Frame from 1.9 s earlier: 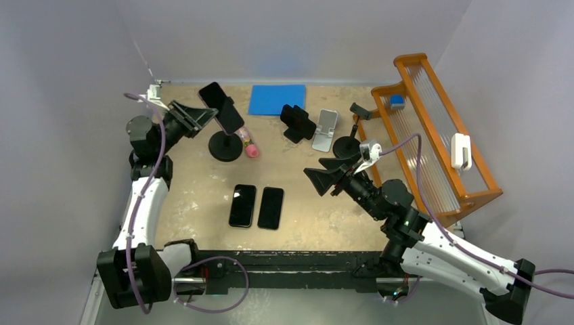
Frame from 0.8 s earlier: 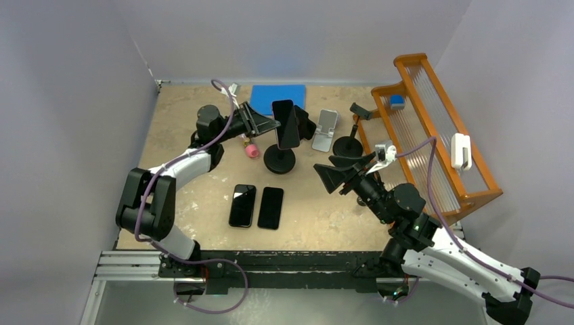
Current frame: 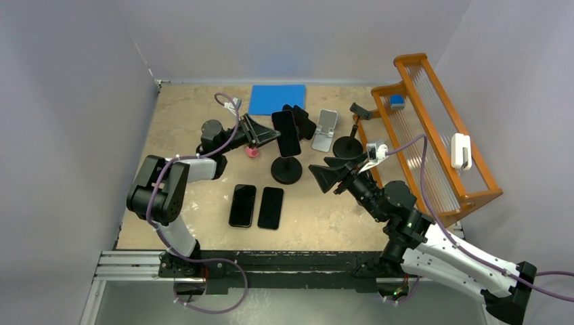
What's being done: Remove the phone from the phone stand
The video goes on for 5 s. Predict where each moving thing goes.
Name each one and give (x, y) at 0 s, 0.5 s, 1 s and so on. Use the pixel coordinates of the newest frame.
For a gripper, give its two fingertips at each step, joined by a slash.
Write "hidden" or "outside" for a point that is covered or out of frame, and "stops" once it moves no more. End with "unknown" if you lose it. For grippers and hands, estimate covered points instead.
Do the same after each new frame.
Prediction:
robot's left gripper: (279, 134)/(280, 133) (276, 137)/(278, 136) (271, 139)/(276, 136) (241, 129)/(251, 123) (223, 109)/(240, 100) (238, 126)/(253, 123) (241, 128)/(255, 128) (245, 129)/(258, 130) (247, 131)/(259, 132) stops
robot's right gripper: (310, 164)/(324, 157) (310, 164)/(324, 157) (310, 164)/(324, 157) (301, 161)/(322, 158) (275, 118)/(302, 116) (279, 136)/(305, 130) (276, 145)/(301, 138) (274, 146)/(299, 138) stops

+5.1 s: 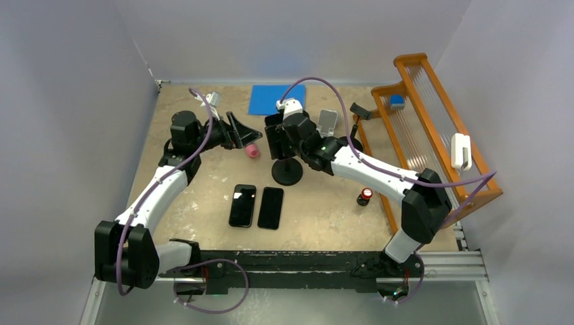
robot's left gripper: (250, 133)/(261, 134) (250, 133)/(261, 134) (250, 134)/(261, 135) (252, 136)/(263, 136) (261, 142)/(267, 139) (274, 140)/(278, 137) stops

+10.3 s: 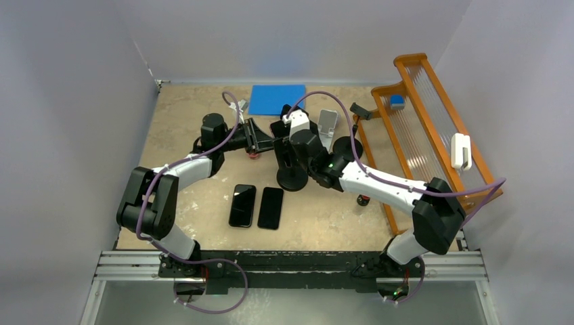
black phone with purple edge: (286, 143) (286, 143) (288, 146) (289, 146) (289, 146) (290, 146) (290, 146) (290, 146) (291, 146) (293, 144) (299, 142)
robot's right gripper: (280, 152)/(304, 143) (280, 152)/(299, 144) (282, 156)/(301, 148) (282, 157)/(299, 150) (284, 156)/(301, 150) (284, 156)/(309, 148) (285, 157)/(310, 147) (286, 160)/(305, 152) (286, 161)/(304, 153) (285, 161)/(303, 154) (291, 155)/(309, 150)

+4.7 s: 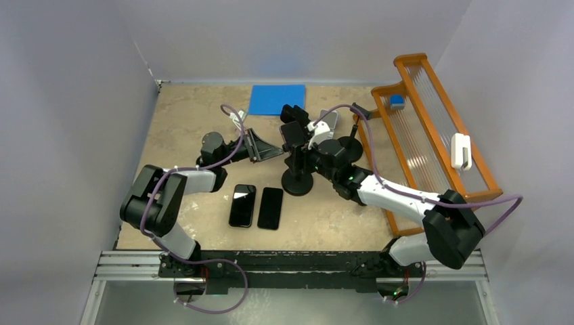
black round-base phone stand: (297, 166) (299, 163) (298, 165) (298, 165) (298, 165) (298, 165) (298, 165) (297, 166) (295, 166) (295, 163) (299, 155)
robot's left gripper: (282, 151)/(282, 150) (277, 151)/(282, 149) (286, 144)/(292, 143) (290, 148)/(293, 147) (291, 149)/(293, 149) (292, 150)/(293, 149) (291, 151)/(293, 150) (286, 152)/(287, 151) (285, 152)/(286, 151) (284, 153)/(285, 152) (281, 155)/(281, 154)

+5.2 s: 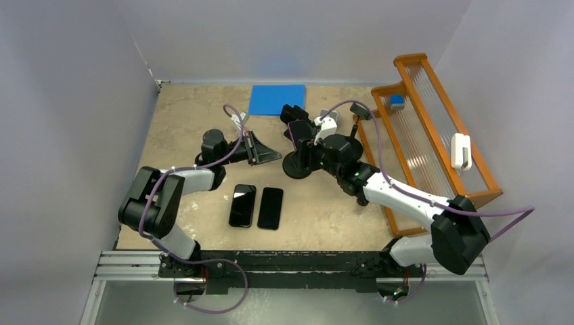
black phone with purple edge: (303, 141) (300, 142) (285, 154) (293, 151) (287, 157) (278, 162) (271, 165) (267, 163) stops
robot's left gripper: (281, 155)/(281, 155) (277, 153)/(280, 152) (250, 133)/(263, 137) (236, 137)/(257, 147) (254, 150)/(268, 164) (257, 150)/(270, 164) (260, 154)/(272, 163) (264, 157)/(270, 162) stops
robot's right gripper: (292, 156)/(310, 151) (291, 159)/(307, 151) (280, 177)/(296, 161) (284, 172)/(303, 159) (280, 174)/(299, 163) (269, 183)/(288, 172) (266, 179)/(287, 168) (258, 180)/(279, 170) (257, 179)/(279, 169) (255, 180)/(277, 170) (250, 188)/(277, 172)

